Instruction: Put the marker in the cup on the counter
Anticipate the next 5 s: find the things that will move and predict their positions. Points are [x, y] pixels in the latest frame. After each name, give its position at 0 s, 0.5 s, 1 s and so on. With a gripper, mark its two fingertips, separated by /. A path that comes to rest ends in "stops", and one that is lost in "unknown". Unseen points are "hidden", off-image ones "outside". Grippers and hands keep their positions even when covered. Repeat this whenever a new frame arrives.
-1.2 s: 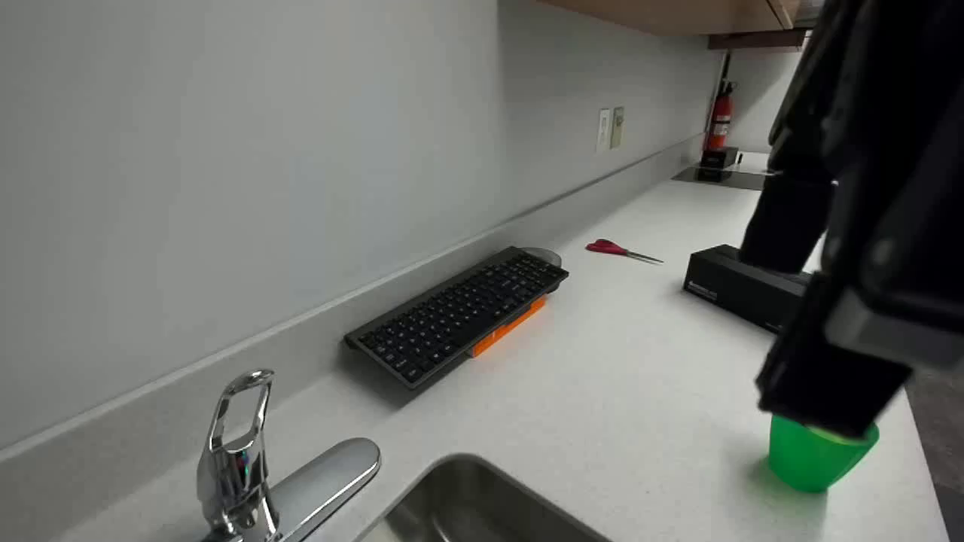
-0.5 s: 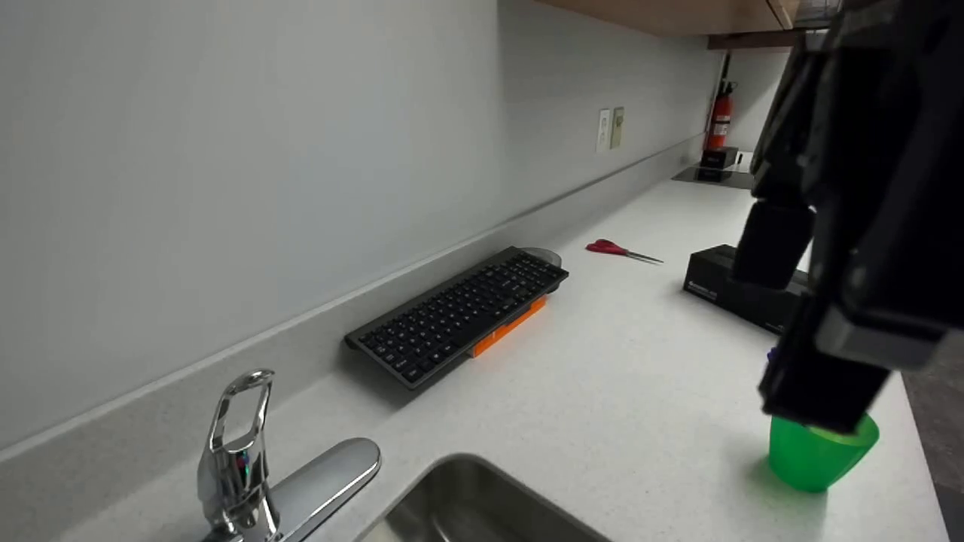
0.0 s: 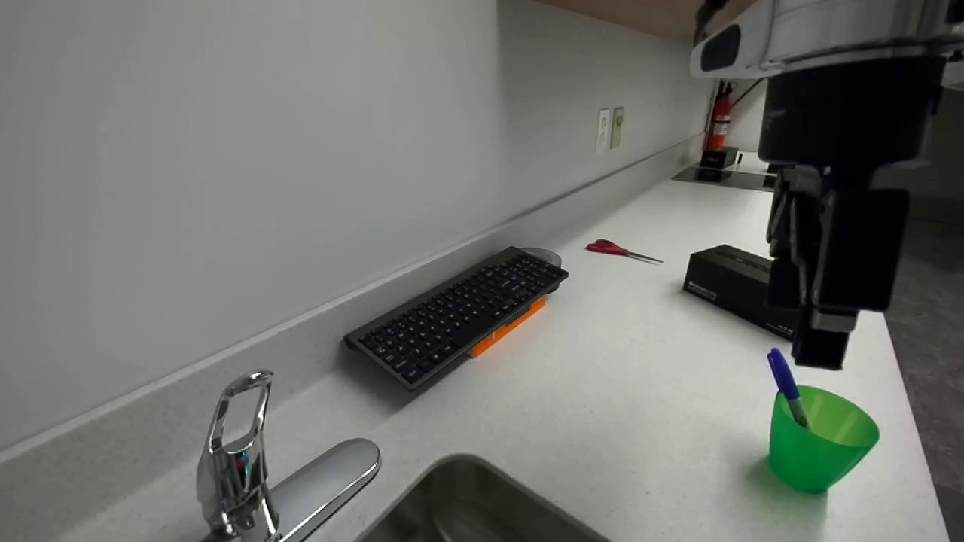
blue-capped marker: [797, 410] [797, 410] [797, 410] [797, 410] [797, 410] [797, 410] [801, 407] [810, 402] [817, 377] [802, 302] [714, 295]
green plastic cup: [819, 438] [819, 438] [819, 438] [819, 438] [819, 438] [819, 438] [819, 438] [831, 433] [843, 428] stops
gripper: [783, 307]/[813, 362] [837, 266]/[860, 305] [827, 270]/[840, 311] [804, 295]/[799, 340] [806, 332]/[796, 379] [807, 350]/[790, 398] [796, 352]/[783, 376] [783, 354]/[781, 357] [782, 344]/[781, 346] [800, 239]/[798, 240] [704, 218]/[702, 218]

